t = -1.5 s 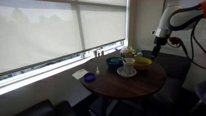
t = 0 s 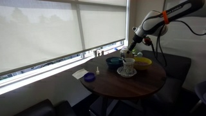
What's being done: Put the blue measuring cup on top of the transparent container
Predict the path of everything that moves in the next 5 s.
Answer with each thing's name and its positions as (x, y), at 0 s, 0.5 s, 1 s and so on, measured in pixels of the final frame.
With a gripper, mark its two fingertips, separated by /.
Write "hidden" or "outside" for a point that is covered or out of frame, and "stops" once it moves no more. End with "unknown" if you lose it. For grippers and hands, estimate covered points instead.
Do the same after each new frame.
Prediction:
blue measuring cup: (116, 60) (116, 60) (116, 60) (115, 60) (114, 60) (113, 53) (118, 39) (130, 33) (131, 36) (130, 40) (128, 43)
gripper: (129, 50)/(128, 53) (125, 54)/(124, 57) (123, 57)/(122, 59) (122, 60)/(121, 61) (121, 61)/(120, 61) (118, 53)/(117, 54) (125, 38)/(125, 38) (137, 30)/(137, 31) (136, 33)/(137, 33) (135, 37)/(136, 38) (134, 40)/(134, 41)

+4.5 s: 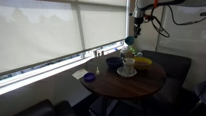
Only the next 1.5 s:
blue measuring cup: (130, 40) (129, 43) (127, 45) (127, 46)
gripper: (135, 37)/(136, 38) (134, 40)/(134, 41) (134, 41)/(134, 42) (133, 39)/(134, 42)

